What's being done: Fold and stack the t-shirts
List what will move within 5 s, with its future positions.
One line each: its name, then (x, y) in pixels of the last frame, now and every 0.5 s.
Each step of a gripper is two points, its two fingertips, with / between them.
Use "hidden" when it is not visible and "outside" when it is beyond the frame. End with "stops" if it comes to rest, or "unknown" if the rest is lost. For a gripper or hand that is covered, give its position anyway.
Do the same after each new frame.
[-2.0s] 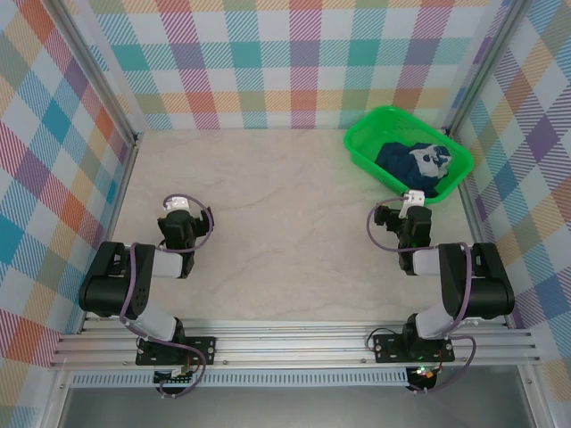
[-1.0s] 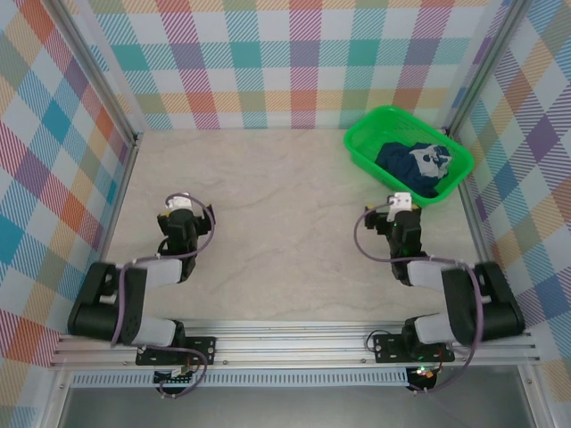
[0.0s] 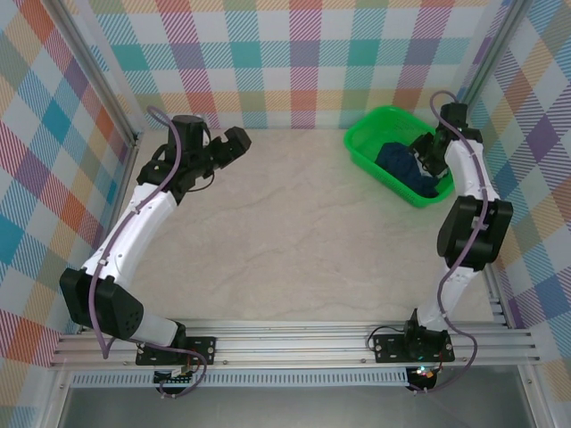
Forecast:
navy t-shirt with cartoon print: (413, 167) (413, 167) (408, 161) (381, 130) (338, 156) (284, 219) stops
robot's left gripper: (220, 158)/(245, 140) (232, 147)/(254, 131) (231, 148)/(254, 131) (228, 148)/(251, 131) (190, 164)/(217, 143) (200, 202)/(225, 183) (233, 220)/(255, 208) (206, 247)/(229, 232) (244, 239)/(244, 239) (259, 210)/(259, 210) (286, 178)/(286, 177)
robot's right gripper: (414, 153)/(427, 166) (412, 171)/(420, 179) (415, 169)/(415, 169) (414, 74)/(415, 74) (315, 84)/(315, 85) (277, 193)/(291, 200) (348, 168)/(357, 175) (346, 173)/(357, 180) (319, 238)/(331, 245) (309, 228)/(320, 236) (334, 204)/(337, 206)

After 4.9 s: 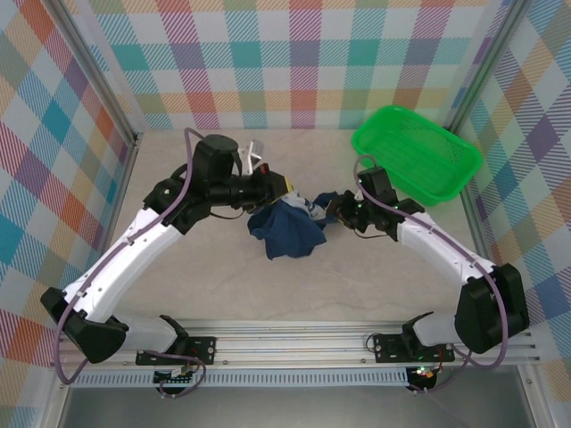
navy t-shirt with cartoon print: (290, 221) (259, 224) (240, 226) (240, 226) (240, 226) (240, 226) (246, 222) (257, 215) (267, 209) (280, 205) (283, 204)
robot's left gripper: (290, 189)/(290, 189) (201, 172)/(206, 158) (190, 253)/(202, 239) (204, 263)/(208, 258) (183, 234)/(183, 234) (181, 270)/(187, 262) (185, 273)/(191, 265) (185, 280)/(195, 267) (188, 270)/(198, 257) (206, 260)/(217, 248) (234, 242)/(246, 233)
robot's right gripper: (329, 209)/(335, 214) (325, 178)/(332, 183) (291, 254)/(306, 257) (288, 260)/(297, 262) (306, 227)/(306, 227) (269, 257)/(283, 252) (273, 255)/(280, 252) (279, 248)/(279, 248) (313, 166)/(313, 166) (328, 150)/(328, 150) (334, 166)/(334, 166)

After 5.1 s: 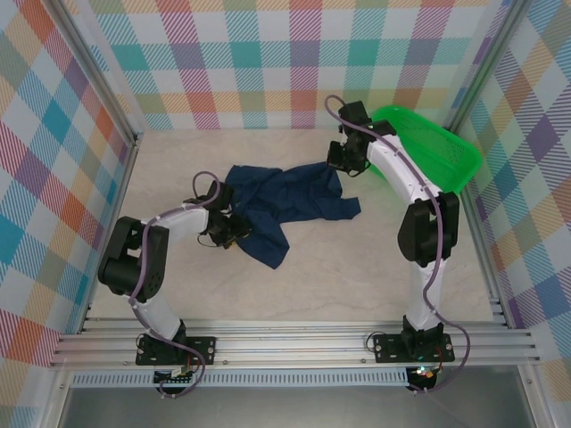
navy t-shirt with cartoon print: (283, 204) (284, 195) (276, 187) (273, 195) (270, 202) (270, 208) (274, 209) (276, 210) (279, 211) (282, 208) (282, 205)
robot's left gripper: (237, 241)/(246, 235) (215, 185)/(215, 185) (160, 172)/(161, 172) (177, 207)/(177, 207) (177, 239)/(178, 239) (177, 244)/(177, 244) (179, 245)/(179, 245) (190, 239)/(205, 225) (219, 233)/(224, 231) (194, 206)/(194, 206) (169, 224)/(180, 218)
robot's right gripper: (335, 166)/(335, 167) (339, 151)/(339, 151) (357, 117)/(357, 117) (332, 117)/(335, 119) (327, 185)/(342, 189) (308, 241)/(321, 244) (313, 241)/(313, 241) (344, 235)/(345, 236) (345, 236)/(345, 236) (370, 231)/(371, 231) (373, 224)/(373, 224)

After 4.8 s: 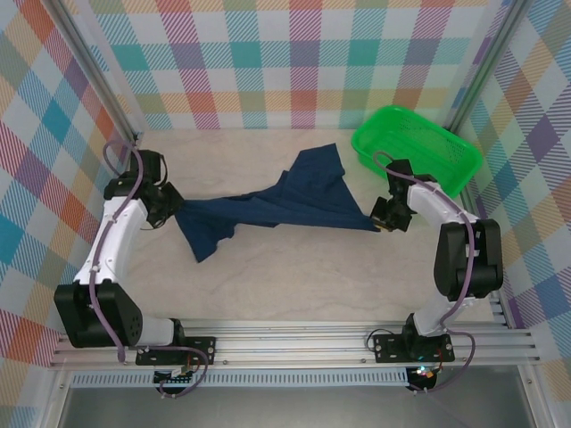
navy t-shirt with cartoon print: (280, 202) (284, 208) (285, 210) (285, 210) (285, 210) (282, 206) (273, 193) (261, 179) (256, 195) (245, 199) (234, 203)
robot's left gripper: (171, 209)/(171, 209) (160, 240)/(170, 233) (171, 262)/(176, 257) (177, 248)/(182, 243) (182, 248)/(183, 247) (167, 244)/(168, 244) (147, 185)/(147, 185) (78, 101)/(78, 101) (151, 69)/(151, 68) (77, 24)/(77, 23) (183, 252)/(183, 252)
robot's right gripper: (380, 226)/(380, 226) (366, 227)/(366, 227) (366, 227)/(366, 227) (366, 227)/(366, 227) (366, 227)/(366, 227) (366, 223)/(366, 223) (371, 163)/(372, 163) (398, 129)/(398, 129) (343, 109)/(343, 109) (355, 46)/(356, 46) (332, 207)/(332, 208)

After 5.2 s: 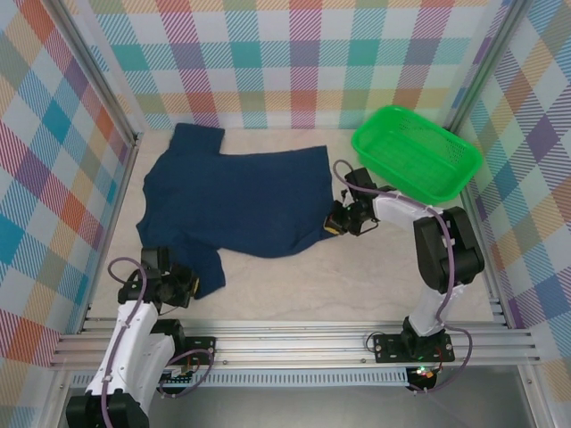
navy t-shirt with cartoon print: (230, 204) (238, 214) (244, 211) (248, 210) (250, 209) (251, 209) (251, 212) (252, 213) (247, 212) (243, 201) (243, 199)
robot's left gripper: (196, 282)/(196, 282) (206, 279)/(206, 278) (226, 257)/(226, 257) (207, 283)/(207, 282) (207, 294)/(207, 294) (209, 290)/(209, 290) (206, 290)/(217, 276) (194, 256)/(197, 250) (174, 249)/(176, 245) (164, 218)/(167, 214) (153, 247)/(161, 236)
robot's right gripper: (328, 227)/(328, 227) (346, 240)/(346, 240) (369, 234)/(369, 234) (371, 232)/(372, 232) (372, 231)/(372, 232) (374, 227)/(374, 227) (373, 238)/(381, 240) (341, 218)/(349, 219) (329, 216)/(337, 218) (326, 199)/(333, 200) (334, 195)/(346, 198)

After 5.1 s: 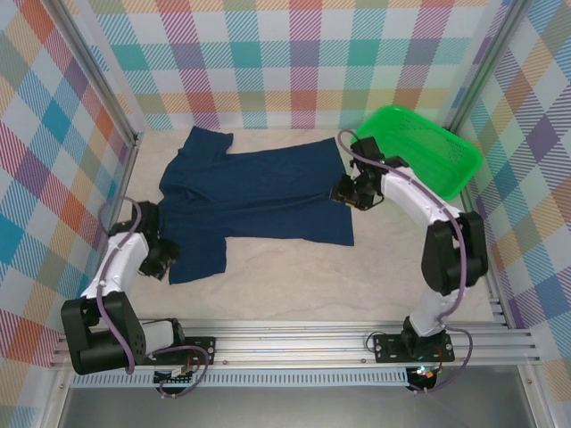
navy t-shirt with cartoon print: (243, 199) (243, 199) (243, 199) (243, 199) (243, 200) (242, 201) (241, 212) (244, 221) (247, 216) (249, 206) (247, 203)
robot's left gripper: (164, 272)/(171, 262) (169, 288)/(177, 279) (171, 279)/(176, 274) (169, 270)/(170, 270) (167, 270)/(167, 270) (167, 271)/(167, 271) (164, 295)/(165, 295) (168, 304)/(168, 304) (168, 245)/(168, 245) (167, 206)/(167, 206) (165, 197)/(165, 196)
robot's right gripper: (334, 199)/(346, 203) (335, 231)/(346, 236) (335, 230)/(345, 235) (339, 241)/(349, 247) (348, 238)/(357, 242) (352, 240)/(352, 240) (352, 250)/(352, 250) (363, 271)/(363, 271) (360, 258)/(360, 258) (354, 231)/(354, 231) (353, 218)/(353, 218)

